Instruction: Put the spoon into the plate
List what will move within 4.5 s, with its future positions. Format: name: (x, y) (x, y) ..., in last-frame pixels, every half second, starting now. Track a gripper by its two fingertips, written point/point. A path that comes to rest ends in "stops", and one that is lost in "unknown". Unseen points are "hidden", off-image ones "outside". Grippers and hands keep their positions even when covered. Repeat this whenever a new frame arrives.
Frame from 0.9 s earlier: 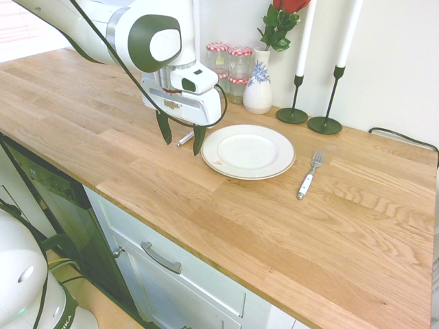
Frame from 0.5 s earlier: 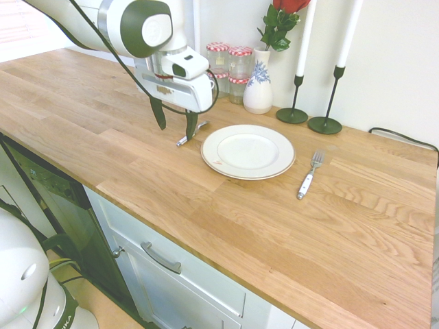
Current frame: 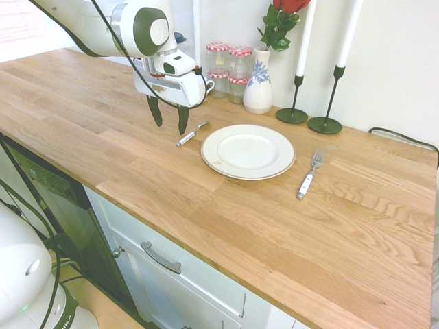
white-handled metal spoon: (193, 134) (193, 134) (193, 134) (190, 132) (196, 129) (216, 127) (236, 126) (246, 140) (249, 150) (252, 149)
gripper: (182, 131)/(161, 123) (189, 139)/(169, 132) (188, 139)/(172, 133) (184, 138)/(173, 135) (179, 136)/(178, 136) (183, 98)/(182, 98) (224, 114)/(223, 114) (237, 147)/(236, 146) (240, 159)/(239, 158) (244, 156)/(243, 155)

